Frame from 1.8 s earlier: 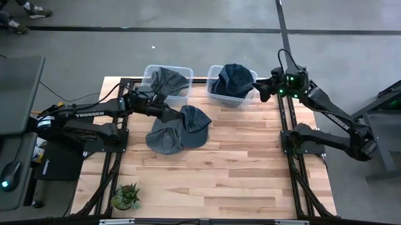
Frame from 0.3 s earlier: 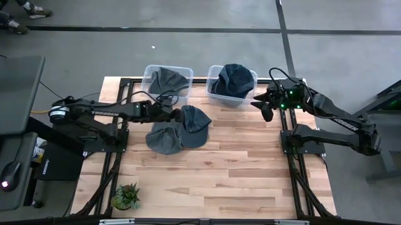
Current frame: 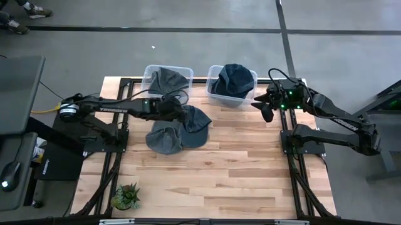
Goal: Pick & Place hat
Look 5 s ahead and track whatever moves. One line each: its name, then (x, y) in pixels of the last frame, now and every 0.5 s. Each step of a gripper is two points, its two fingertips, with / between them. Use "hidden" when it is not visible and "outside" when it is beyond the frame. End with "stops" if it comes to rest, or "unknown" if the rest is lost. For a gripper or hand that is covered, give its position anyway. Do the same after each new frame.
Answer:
navy blue baseball cap: (194, 126) (194, 126) (196, 128) (196, 128) (196, 128) (196, 128) (198, 128) (198, 125) (198, 119) (204, 120) (213, 124)
robot's left gripper: (178, 113)/(185, 114) (179, 111)/(187, 113) (182, 115)/(189, 117) (180, 115)/(187, 116) (181, 117)/(189, 118) (183, 118)/(187, 119) (185, 119)/(185, 119) (190, 113)/(190, 113) (196, 110)/(196, 110) (201, 111)/(201, 111) (210, 116)/(210, 116)

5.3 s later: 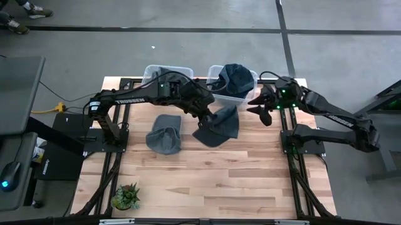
navy blue baseball cap: (219, 126) (219, 125) (218, 125) (217, 128) (216, 129) (216, 129) (221, 129) (228, 129) (244, 126) (258, 113) (257, 103)
robot's left gripper: (214, 117)/(214, 117) (214, 118)/(214, 118) (214, 118)/(214, 118) (214, 118)/(214, 118) (214, 118)/(214, 118) (214, 118)/(214, 118) (213, 114)/(215, 118) (201, 98)/(206, 106) (194, 100)/(199, 108) (197, 101)/(202, 109) (198, 101)/(203, 108)
robot's right gripper: (246, 109)/(247, 104) (238, 111)/(238, 102) (231, 115)/(229, 105) (224, 123)/(220, 115) (222, 125)/(219, 118) (221, 122)/(221, 122) (220, 121)/(220, 121) (223, 123)/(223, 123) (239, 123)/(239, 123) (253, 109)/(253, 109) (253, 99)/(253, 99)

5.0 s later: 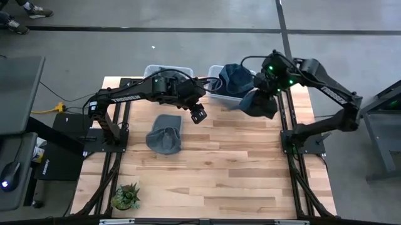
navy blue baseball cap: (257, 103) (253, 91) (249, 80) (243, 79) (238, 80) stops
robot's left gripper: (198, 101)/(203, 108) (199, 102)/(204, 109) (202, 106)/(206, 114) stops
robot's right gripper: (253, 99)/(253, 99) (249, 80)/(249, 80) (245, 73)/(245, 73) (240, 72)/(240, 72) (234, 74)/(234, 74) (230, 73)/(230, 73) (230, 76)/(230, 76) (229, 80)/(229, 80) (231, 80)/(231, 80) (231, 84)/(234, 80) (234, 79)/(236, 74)

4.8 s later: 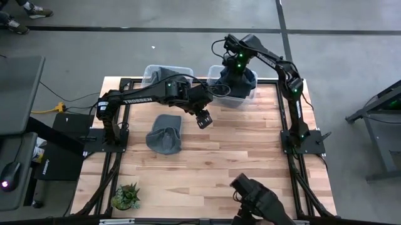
robot's left gripper: (203, 108)/(207, 115) (203, 108)/(208, 115) (203, 108)/(208, 115) (202, 108)/(206, 115) (196, 107)/(200, 114) (196, 104)/(200, 112) (194, 101)/(199, 108) (192, 102)/(196, 109) (178, 95)/(183, 103) (155, 97)/(162, 104) (150, 123)/(157, 126)
robot's right gripper: (233, 82)/(235, 78) (237, 74)/(239, 69) (238, 68)/(238, 68) (234, 73)/(234, 73) (237, 72)/(237, 72) (253, 75)/(253, 75) (253, 94)/(253, 94) (248, 113)/(248, 113) (246, 119)/(246, 119) (245, 117)/(245, 117) (243, 115)/(243, 115)

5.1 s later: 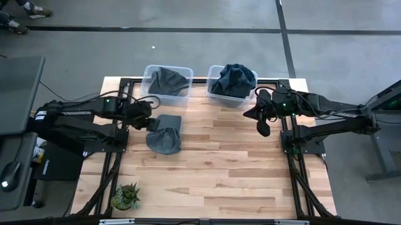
gray baseball cap: (165, 134) (165, 134) (165, 134) (165, 134) (166, 135) (172, 135) (180, 128) (189, 115) (196, 98) (195, 77) (194, 71)
robot's left gripper: (149, 126)/(156, 128) (142, 132)/(150, 134) (143, 130)/(154, 132) (146, 134)/(157, 136) (155, 137)/(160, 138) (161, 138)/(162, 138) (171, 133)/(171, 133) (179, 121)/(179, 121) (185, 103)/(185, 103) (187, 87)/(187, 87) (187, 81)/(187, 81)
robot's right gripper: (243, 115)/(243, 115) (243, 115)/(243, 115) (243, 115)/(243, 115) (243, 115)/(243, 115) (243, 115)/(243, 115) (243, 115)/(243, 115) (243, 120)/(243, 120) (242, 117)/(242, 117) (239, 107)/(239, 107) (224, 101)/(225, 97) (215, 91)/(219, 87)

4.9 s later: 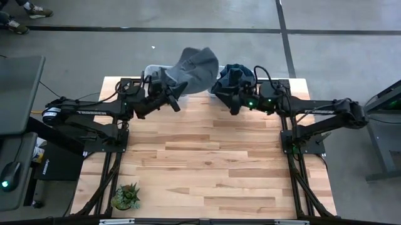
gray baseball cap: (195, 71) (193, 69) (193, 69) (195, 70) (198, 73) (200, 76) (201, 84) (201, 96) (209, 115) (218, 121) (226, 125)
robot's left gripper: (187, 82)/(187, 82) (186, 80)/(186, 80) (186, 80)/(186, 80) (188, 82)/(188, 82) (191, 83)/(191, 83) (190, 83)/(192, 84) (186, 81)/(189, 89) (174, 78)/(174, 88) (178, 87)/(181, 95) (178, 90)/(182, 98) (181, 96)/(184, 104)
robot's right gripper: (216, 94)/(220, 89) (210, 84)/(212, 83) (203, 81)/(205, 82) (205, 74)/(206, 75) (204, 76)/(204, 76) (203, 78)/(203, 78) (200, 85)/(200, 85) (200, 95)/(200, 95) (209, 113)/(209, 113) (218, 121)/(218, 121) (228, 127)/(228, 127)

